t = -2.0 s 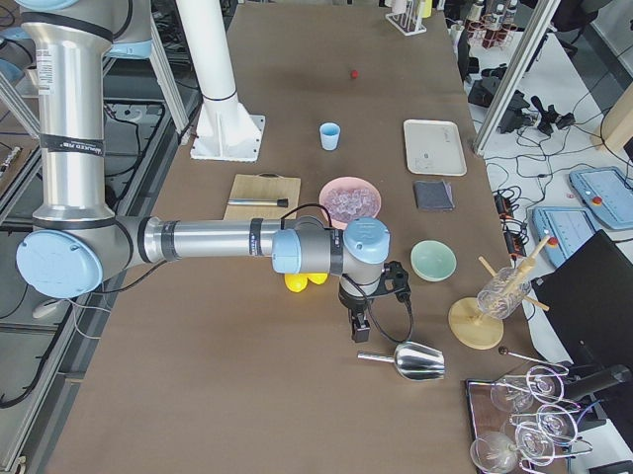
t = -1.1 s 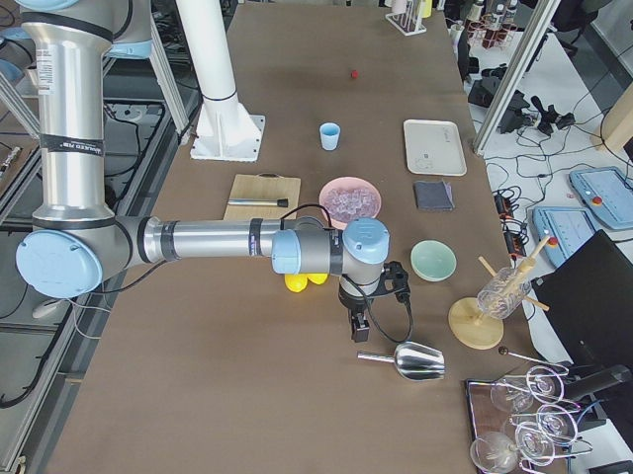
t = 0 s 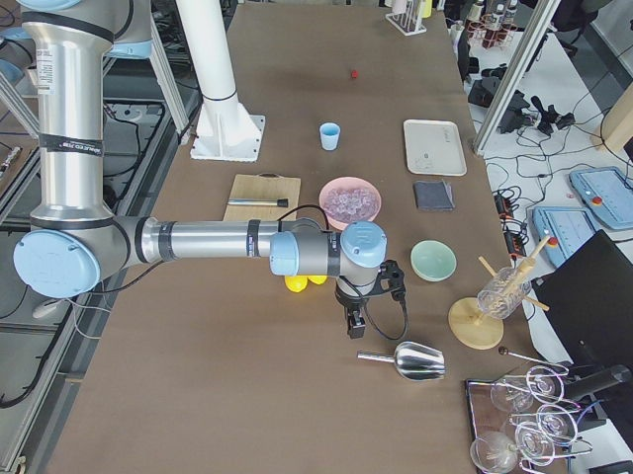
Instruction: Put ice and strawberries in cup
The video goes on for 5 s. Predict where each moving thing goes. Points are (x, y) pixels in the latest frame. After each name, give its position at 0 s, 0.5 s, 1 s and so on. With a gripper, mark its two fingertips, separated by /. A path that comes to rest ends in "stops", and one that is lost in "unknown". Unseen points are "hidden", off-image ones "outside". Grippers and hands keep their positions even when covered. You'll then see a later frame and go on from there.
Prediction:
clear ice cube: (340, 200) (340, 200) hidden hidden hidden (340, 200) (340, 200) (340, 200) (340, 200) (341, 197) (343, 185)
robot's right gripper: (344, 298)/(351, 331) (346, 275)/(351, 308) (349, 229)/(349, 257) (353, 199)/(348, 222) (349, 183)/(343, 203) (344, 183)/(339, 199) (345, 188)/(342, 199) stops

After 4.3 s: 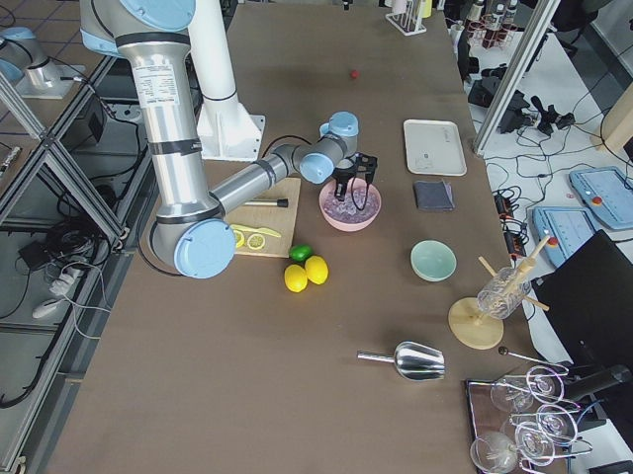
clear ice cube: (340, 200) (343, 189) (345, 177) (347, 166) (339, 152) (331, 139) (323, 125) hidden hidden hidden hidden
robot's right gripper: (343, 193)/(341, 201) (343, 193)/(342, 199) (347, 187)/(346, 193) (346, 157)/(345, 163) (334, 129)/(333, 134) (327, 117)/(325, 122) (326, 121)/(324, 126) (327, 120)/(324, 129) (335, 121)/(331, 133) (348, 146)/(345, 159) (352, 172)/(349, 185)

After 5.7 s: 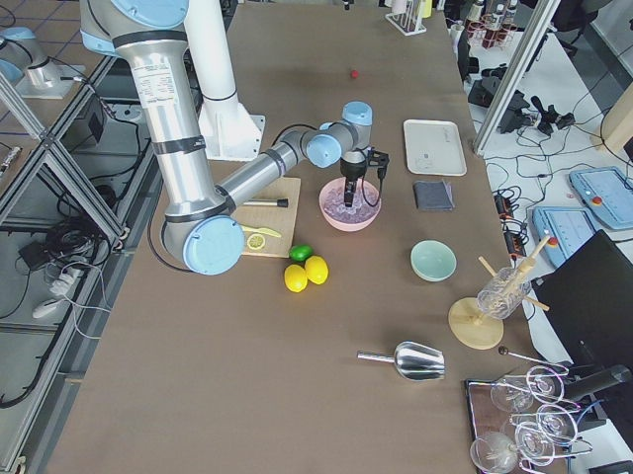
clear ice cube: (339, 214) (339, 214) (339, 214) (339, 214) (339, 214) (342, 203) (339, 175) (331, 141) hidden hidden hidden
robot's right gripper: (351, 193)/(348, 205) (350, 199)/(348, 211) (348, 200)/(345, 213) (343, 203)/(341, 215) (340, 206)/(339, 215) (342, 200)/(340, 207) (343, 163)/(342, 170) (333, 130)/(332, 136) (326, 121)/(325, 127) (328, 120)/(327, 126) (333, 118)/(330, 130)

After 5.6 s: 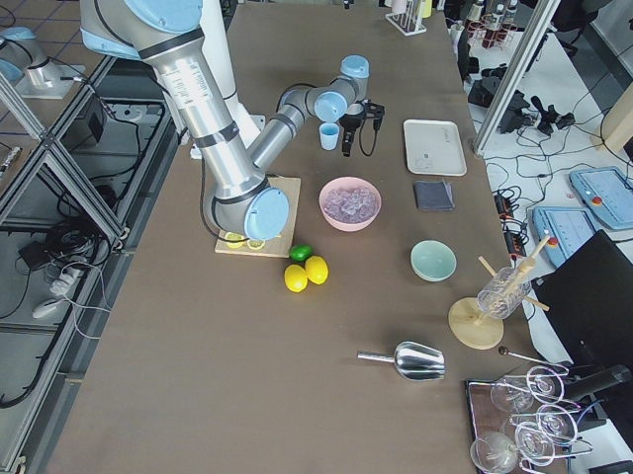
clear ice cube: (335, 211) (335, 211) (335, 211) (335, 211) (335, 211) (335, 211) (335, 211) (336, 199) (339, 174) (341, 149) (337, 135)
robot's right gripper: (349, 143)/(346, 156) (348, 177)/(346, 191) (343, 194)/(342, 207) (338, 198)/(337, 209) (334, 200)/(334, 210) (334, 202)/(334, 212) (334, 204)/(334, 211) (334, 205)/(334, 209) (342, 185)/(342, 190) (343, 142)/(342, 147) (336, 118)/(336, 122)

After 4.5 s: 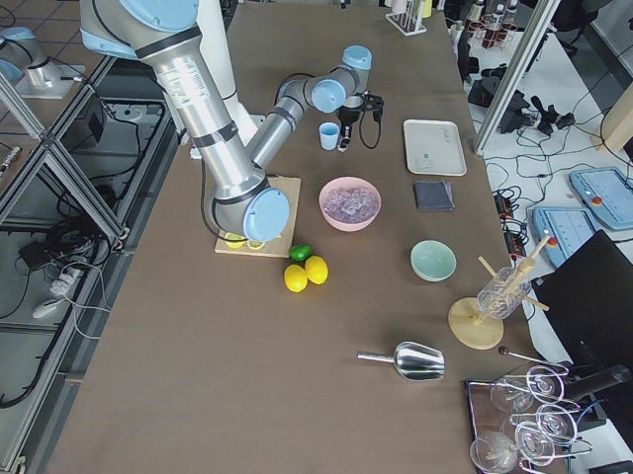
clear ice cube: (341, 150) (337, 136) (333, 124) (330, 128) hidden hidden hidden hidden hidden hidden hidden
robot's left gripper: (348, 1)/(343, 5) (348, 1)/(343, 6) (348, 1)/(343, 6) (347, 1)/(343, 6) (351, 6)/(350, 10) (355, 26)/(355, 32) (356, 50)/(356, 58) (355, 65)/(354, 74) (355, 67)/(354, 76) stops
robot's right gripper: (343, 144)/(343, 149) (337, 118)/(336, 122) (334, 118)/(333, 122) (331, 121)/(330, 126) (329, 114)/(326, 128) (340, 122)/(338, 140) (348, 150)/(350, 170) (351, 166)/(355, 186) stops

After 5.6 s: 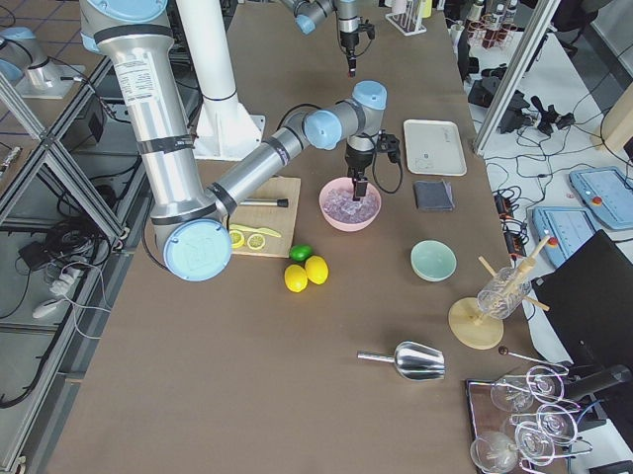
red strawberry: (352, 73) (336, 97) (330, 114) (327, 126) hidden hidden hidden hidden hidden hidden hidden
robot's left gripper: (351, 72)/(352, 75) (335, 95)/(337, 98) (327, 115)/(329, 119) (328, 123)/(329, 127) (331, 110)/(333, 121) (359, 58)/(358, 69) (364, 10)/(358, 20) outside outside stops
robot's right gripper: (350, 179)/(356, 201) (350, 221)/(360, 246) (342, 244)/(353, 271) (337, 249)/(348, 276) (337, 250)/(348, 277) (340, 252)/(350, 281) (342, 264)/(351, 293) (339, 279)/(350, 310) (339, 284)/(350, 315) (337, 289)/(346, 320) (335, 290)/(344, 322)

